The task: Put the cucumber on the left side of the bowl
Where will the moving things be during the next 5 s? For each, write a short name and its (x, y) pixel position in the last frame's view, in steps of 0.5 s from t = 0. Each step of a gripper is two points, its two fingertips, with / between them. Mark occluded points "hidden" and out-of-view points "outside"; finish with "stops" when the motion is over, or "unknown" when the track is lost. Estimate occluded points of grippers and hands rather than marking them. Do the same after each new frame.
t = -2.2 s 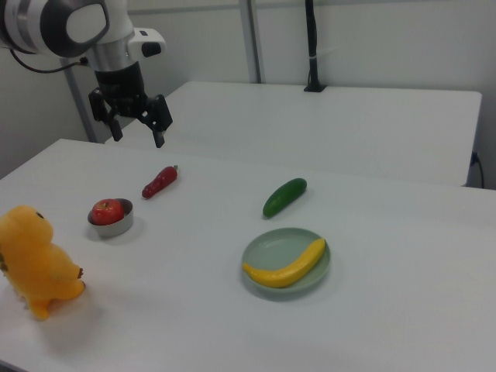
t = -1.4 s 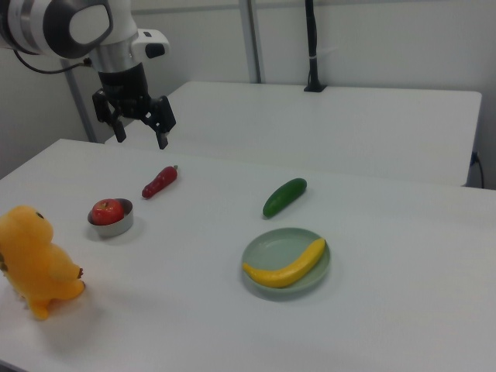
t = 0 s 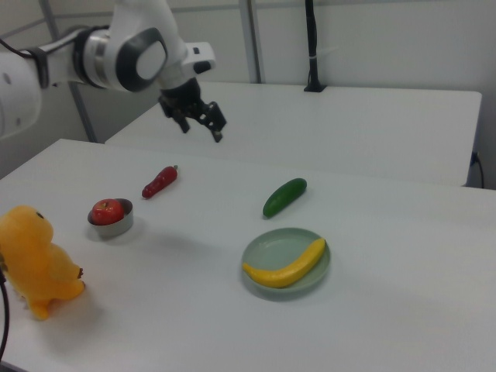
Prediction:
green cucumber: (284, 197) (284, 197) (284, 197) (285, 197) (286, 197) (288, 197) (252, 180) (203, 158) (155, 136) (113, 156) (78, 177)
gripper: (220, 140)/(190, 132) (264, 157)/(236, 147) (280, 174)/(253, 165) (288, 187)/(261, 180) (292, 197)/(265, 191) (291, 204)/(277, 202) (286, 185)/(272, 183) (231, 148)/(217, 147) (158, 139)/(144, 138) (102, 153)/(87, 152) (81, 181)/(66, 181)

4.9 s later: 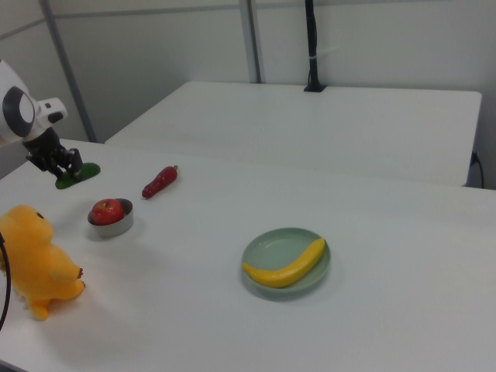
green cucumber: (77, 175) (80, 190) (82, 204) (83, 210) (84, 215) stops
gripper: (81, 178)/(66, 178) (81, 200)/(68, 201) (84, 206)/(71, 207) (88, 204)/(67, 206) (89, 202)/(65, 203) (80, 183)/(56, 180) (51, 156)/(29, 150) (41, 144)/(23, 131) (79, 141)/(61, 126) (129, 145)/(102, 132) (140, 148)/(106, 140)

